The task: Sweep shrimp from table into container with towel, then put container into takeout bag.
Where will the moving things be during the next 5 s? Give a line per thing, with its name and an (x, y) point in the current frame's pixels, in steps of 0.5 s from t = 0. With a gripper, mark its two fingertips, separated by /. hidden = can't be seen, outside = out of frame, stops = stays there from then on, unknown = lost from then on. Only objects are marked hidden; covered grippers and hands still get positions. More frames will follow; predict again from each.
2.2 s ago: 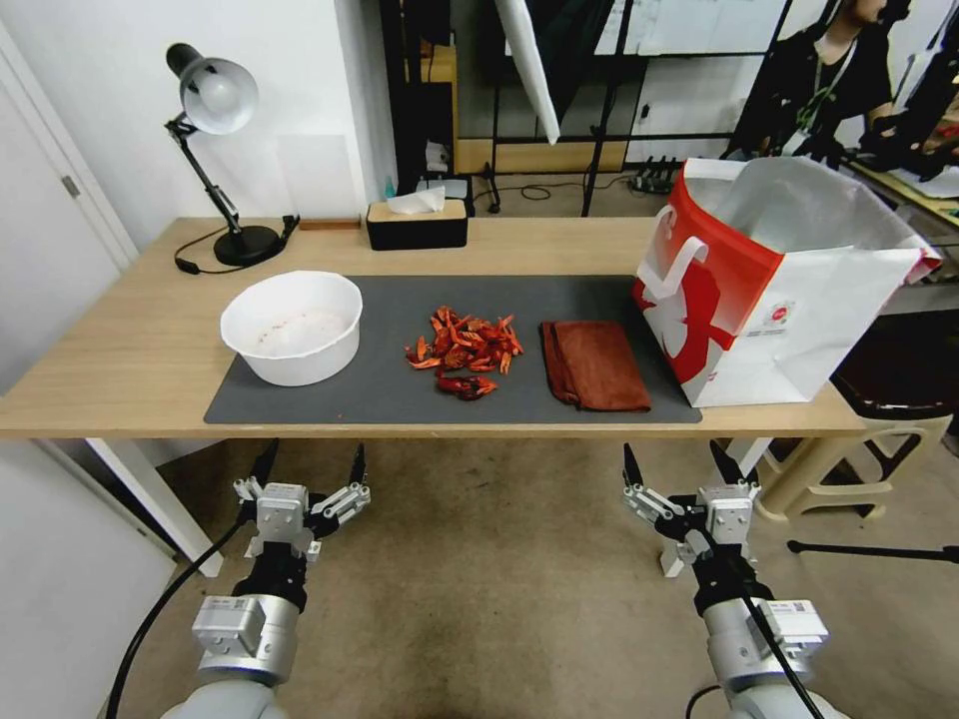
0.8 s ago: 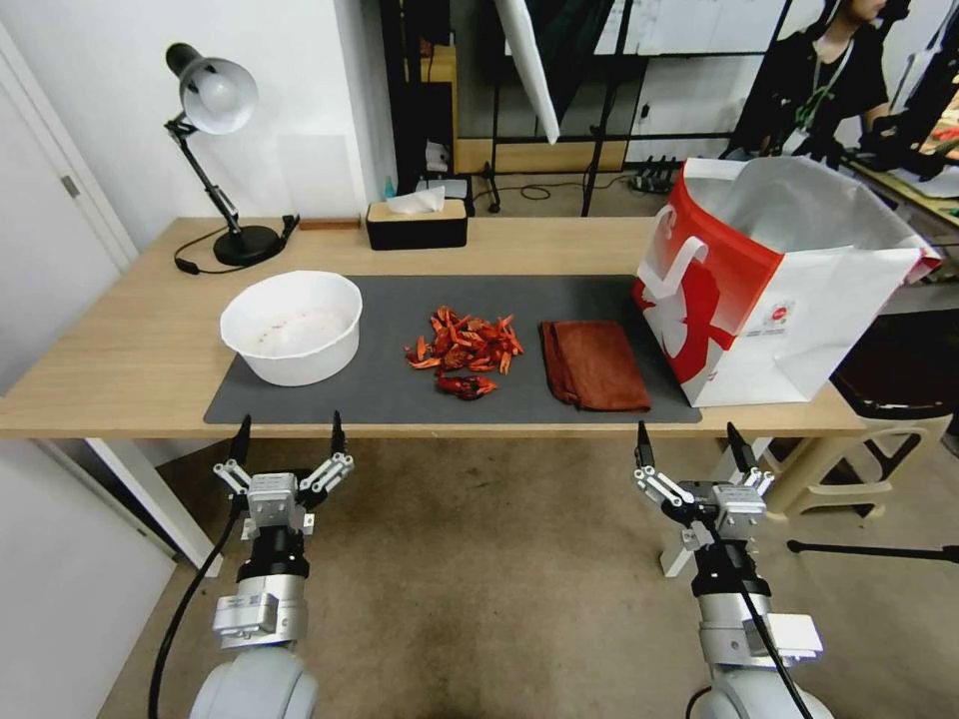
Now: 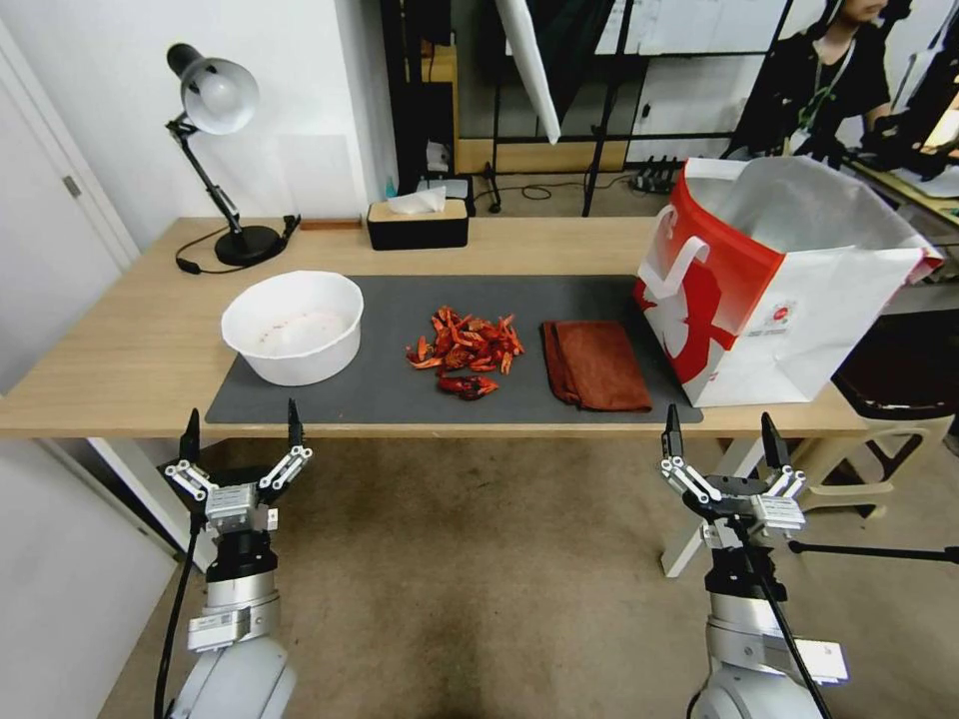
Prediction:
robot's left gripper: (199, 414)/(291, 404) (204, 386)/(292, 385) (186, 343)/(271, 347) (159, 298)/(244, 319) (147, 276)/(224, 317) (180, 289)/(233, 346) (192, 295)/(232, 356) (217, 311)/(232, 376) (242, 325)/(232, 388) (243, 318)/(219, 375) (265, 322)/(229, 372)
robot's right gripper: (766, 417)/(676, 409) (757, 418)/(669, 411) (757, 420)/(668, 413) (759, 420)/(671, 412) (762, 416)/(676, 406) (762, 412)/(676, 402) (762, 411)/(677, 400) (764, 405)/(679, 393) (766, 405)/(682, 391) (768, 403)/(685, 387) (770, 404)/(688, 387)

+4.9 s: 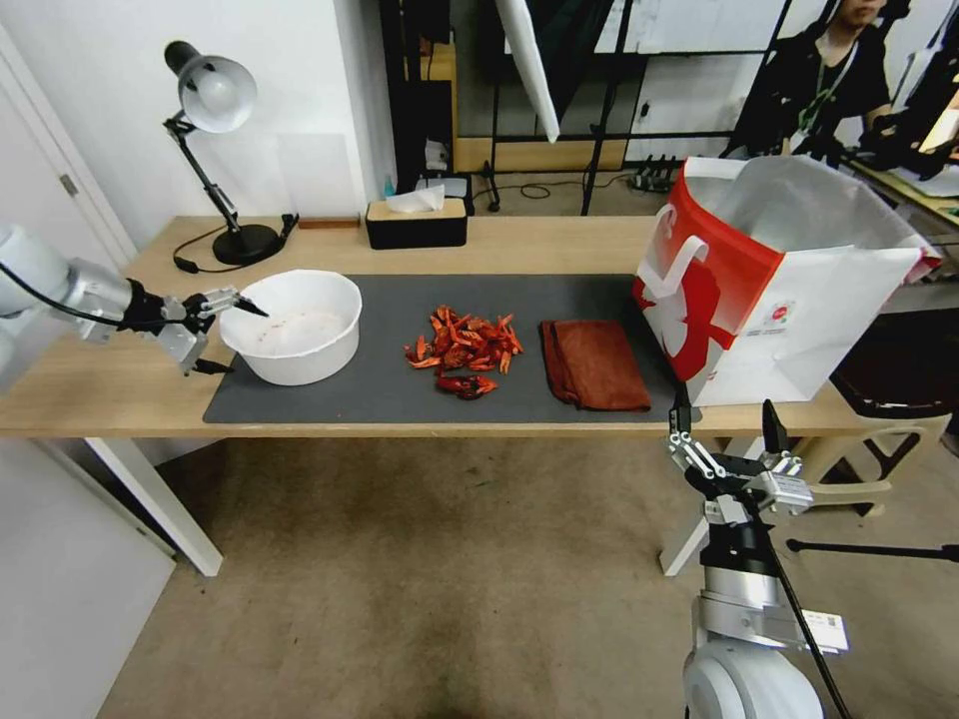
white plastic container: (292, 328) (292, 328) (292, 328) (295, 329) (307, 329) (325, 320) (361, 326) (397, 333) (414, 398) (387, 455) (384, 487)
robot's left gripper: (264, 315)/(230, 368) (271, 334)/(231, 379) (269, 347)/(238, 378) (258, 363)/(251, 368) (259, 367)/(258, 367) (276, 354)/(275, 354) (295, 341)/(295, 341) (334, 358)/(333, 358) (350, 420)/(350, 420) (323, 476)/(323, 476) (317, 523)/(317, 523)
robot's right gripper: (768, 403)/(686, 387) (771, 402)/(689, 385) (771, 401)/(689, 383) (774, 402)/(692, 383) (772, 399)/(690, 379) (768, 394)/(688, 374) (767, 393)/(687, 374) (763, 394)/(683, 376) (753, 394)/(674, 377) (749, 397)/(669, 380) (744, 399)/(665, 383)

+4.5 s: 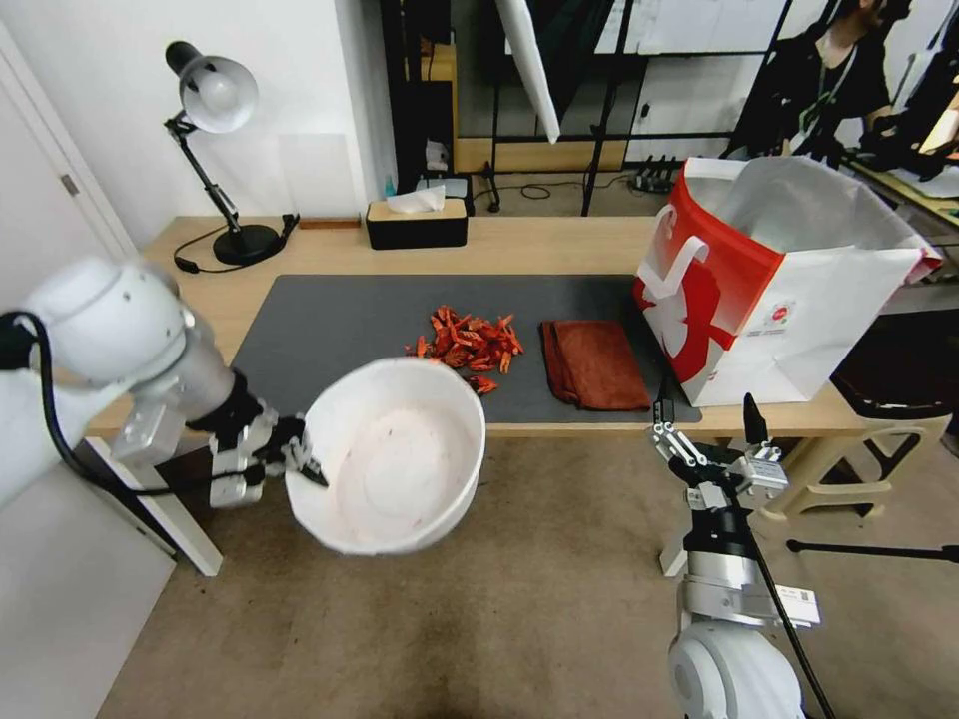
white plastic container: (387, 455) (384, 487) (381, 518) (387, 524) (403, 533) (417, 520) (424, 516) (427, 521) (430, 524) stops
robot's left gripper: (323, 476)/(323, 476) (317, 523)/(317, 523) (317, 542)/(317, 542) (324, 554)/(324, 554) (341, 563)/(341, 563) (357, 549)/(357, 549) (368, 545)/(368, 545) (370, 545)/(370, 545) (371, 549)/(371, 549) (374, 556)/(374, 557) (377, 557)/(377, 557)
robot's right gripper: (749, 397)/(669, 380) (744, 399)/(665, 383) (748, 399)/(669, 382) (748, 397)/(669, 381) (749, 399)/(671, 382) (751, 399)/(673, 382) (717, 390)/(641, 378) (670, 381)/(600, 373) (671, 359)/(604, 349) (653, 334)/(587, 325) (638, 335)/(576, 327)

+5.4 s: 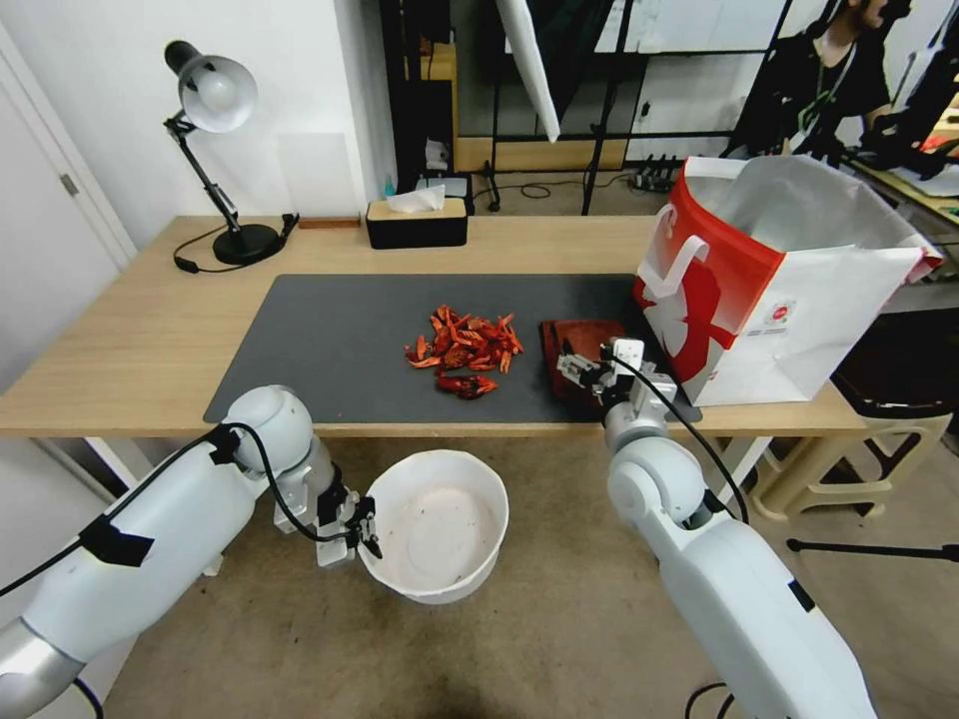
reddish-brown towel: (595, 365) (595, 365) (595, 365) (594, 365) (592, 362) (593, 357) (591, 338) (582, 302) (566, 271) (541, 266) (524, 261)
robot's right gripper: (626, 345)/(567, 339) (615, 349)/(557, 345) (626, 360)/(567, 356) (622, 364)/(564, 361) (608, 364)/(582, 362) (594, 365)/(589, 364) (600, 342)/(595, 341) (595, 301)/(590, 301) (577, 270)/(572, 271) (553, 268)/(549, 269) (537, 258)/(533, 259)

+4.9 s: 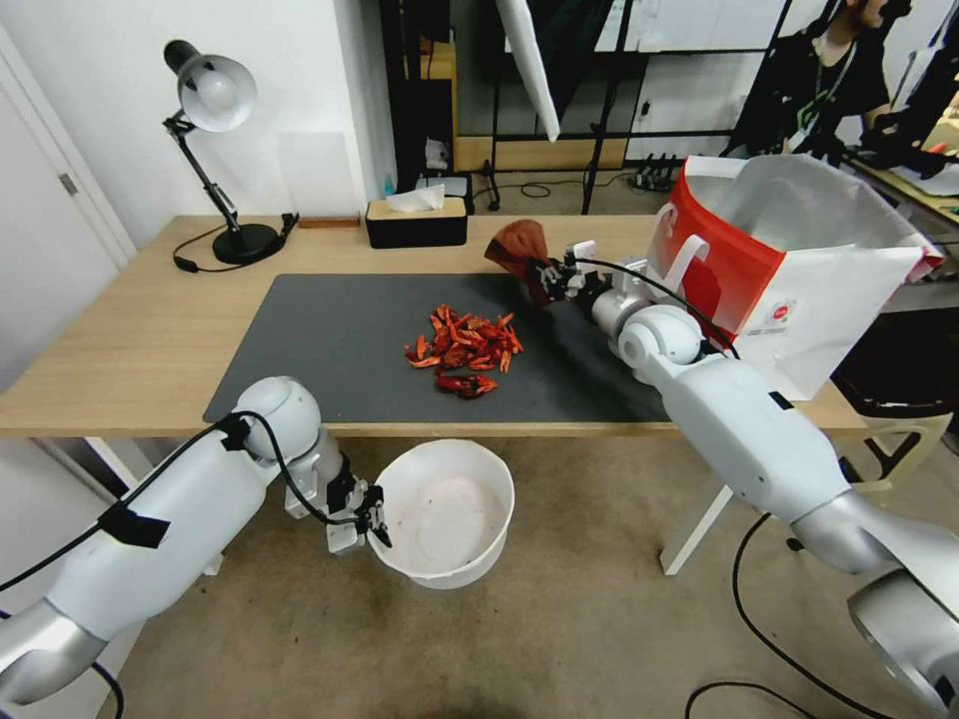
white plastic container: (441, 514) (449, 510) (457, 507) (460, 506) (468, 498) (465, 487) (456, 482) (449, 478) (457, 478) stops
reddish-brown towel: (526, 259) (517, 271) (508, 282) (503, 294) (501, 301) (499, 309) (493, 316) (487, 324) (493, 337) (491, 346) (485, 358)
pile of red shrimp: (466, 342) (466, 342) (466, 342) (466, 342) (466, 342) (465, 343) (462, 349) (458, 356) (457, 365) (453, 374) (447, 383)
large dark red shrimp: (466, 386) (466, 386) (466, 386) (466, 386) (466, 386) (466, 386) (465, 387) (464, 388) (462, 395) (457, 407) (448, 419)
robot's left gripper: (386, 544)/(385, 545) (399, 533)/(399, 533) (403, 533)/(402, 533) (402, 532)/(402, 532) (414, 520)/(413, 520) (408, 515)/(408, 515) (407, 510)/(407, 510) (398, 508)/(398, 508) (398, 504)/(398, 504) (405, 501)/(405, 501) (408, 500)/(408, 500)
robot's right gripper: (541, 258)/(537, 259) (529, 263)/(525, 264) (519, 274)/(516, 276) (515, 291)/(512, 293) (514, 302)/(511, 304) (513, 312)/(510, 314) (509, 322)/(506, 324) (500, 331)/(497, 333) (505, 341)/(502, 344) (502, 358)/(499, 360) (498, 370)/(495, 373)

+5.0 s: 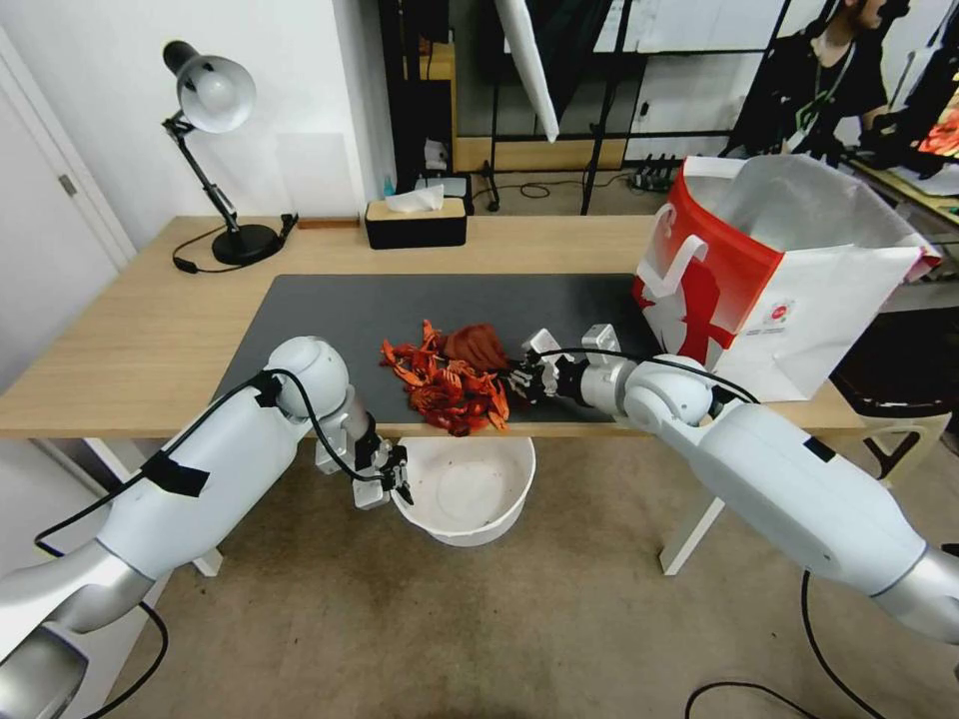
white plastic container: (463, 473) (466, 476) (470, 473) (465, 474) (458, 476) (456, 480) (447, 486) (439, 490) (430, 488) (422, 477) (421, 472)
reddish-brown towel: (485, 358) (485, 365) (481, 374) (482, 382) (487, 383) (499, 351) (500, 310) (477, 289) (460, 290) (451, 304) (446, 314)
pile of red shrimp: (447, 383) (441, 390) (438, 400) (435, 408) (431, 416) (429, 419) (426, 421) (424, 422) (421, 421) stops
large dark red shrimp: (448, 419) (441, 504) (433, 493) (428, 489) (422, 491) (420, 494) (414, 498) (407, 501) (399, 499) (392, 490) (391, 484)
robot's left gripper: (408, 500)/(408, 500) (411, 502)/(410, 502) (415, 499)/(414, 499) (412, 499)/(412, 499) (406, 505)/(406, 505) (402, 507)/(402, 507) (395, 514)/(394, 514) (386, 520)/(386, 520) (379, 519)/(379, 519) (372, 511)/(372, 511) (369, 502)/(369, 502)
robot's right gripper: (498, 370)/(495, 373) (496, 378)/(493, 381) (491, 384)/(488, 387) (490, 388)/(487, 392) (501, 383)/(498, 387) (514, 355)/(510, 358) (525, 303)/(522, 305) (485, 275)/(482, 276) (470, 278)/(467, 280) (466, 294)/(463, 296) (455, 319)/(452, 321)

